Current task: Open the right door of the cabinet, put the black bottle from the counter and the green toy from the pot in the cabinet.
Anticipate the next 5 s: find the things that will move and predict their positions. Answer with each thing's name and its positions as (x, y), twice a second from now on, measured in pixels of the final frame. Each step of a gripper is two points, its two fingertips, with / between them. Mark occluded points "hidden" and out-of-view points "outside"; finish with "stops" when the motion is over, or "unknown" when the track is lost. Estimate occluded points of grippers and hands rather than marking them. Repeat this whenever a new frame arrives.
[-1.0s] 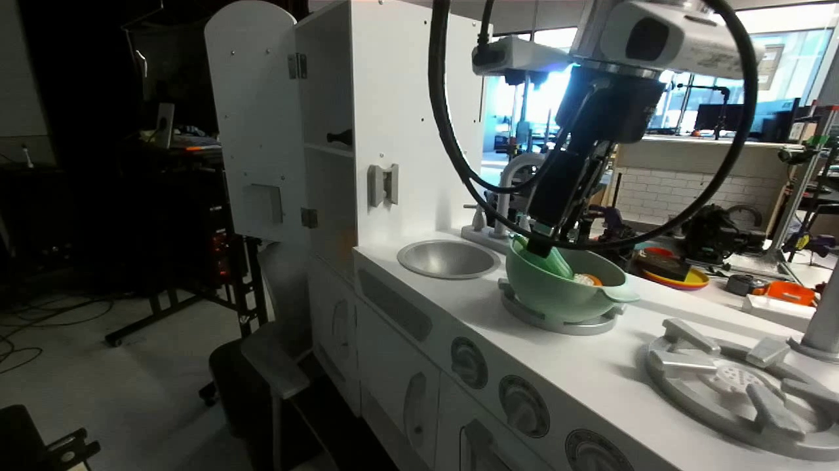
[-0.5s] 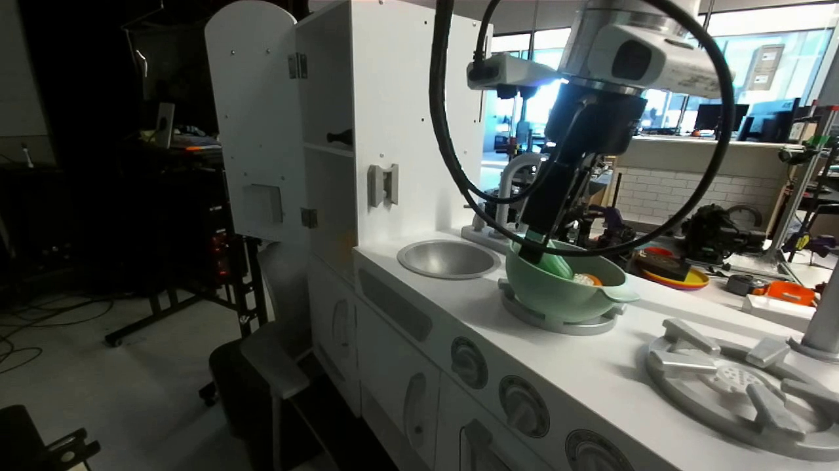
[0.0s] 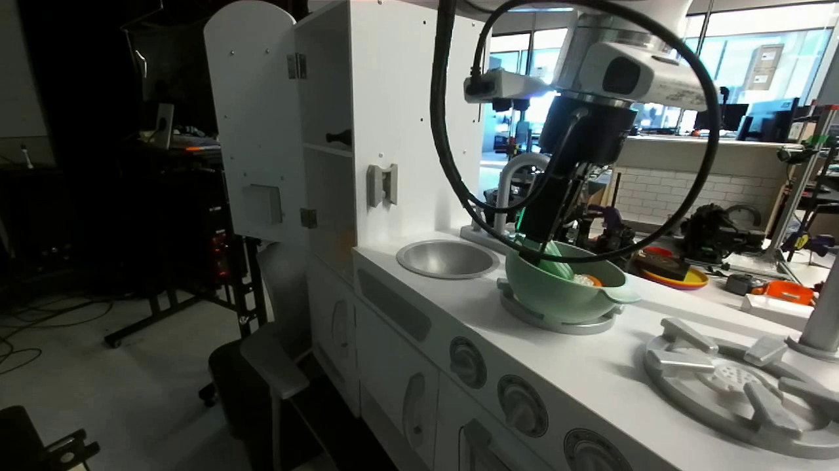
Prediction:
green toy pepper: (545, 266) (553, 264) (555, 253) (512, 186) (403, 111) (303, 62) (289, 71) (312, 91) (319, 103) hidden hidden
gripper: (526, 267)/(544, 243) (523, 267)/(533, 253) (525, 258)/(534, 244) (488, 185)/(492, 176) (370, 110)/(370, 109) (277, 58)/(272, 64) (275, 74)/(260, 83) (305, 92)/(290, 102) (314, 103)/(301, 112) (334, 128)/(324, 135) (348, 117)/(335, 128)

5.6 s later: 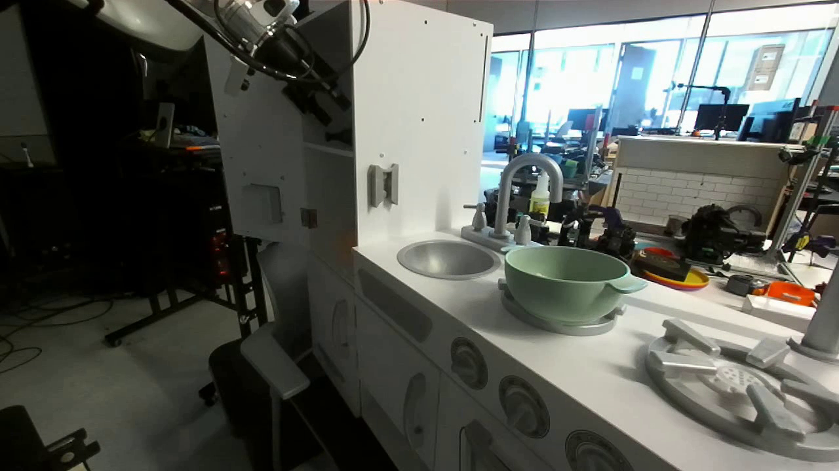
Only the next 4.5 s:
gripper: (346, 108)/(329, 123) (333, 88)/(308, 106) (309, 69)/(272, 90) (289, 51)/(245, 72) (256, 32)/(202, 49) (217, 34)/(151, 50) (196, 39)/(120, 57) (166, 36)/(79, 57) (46, 44)/outside outside

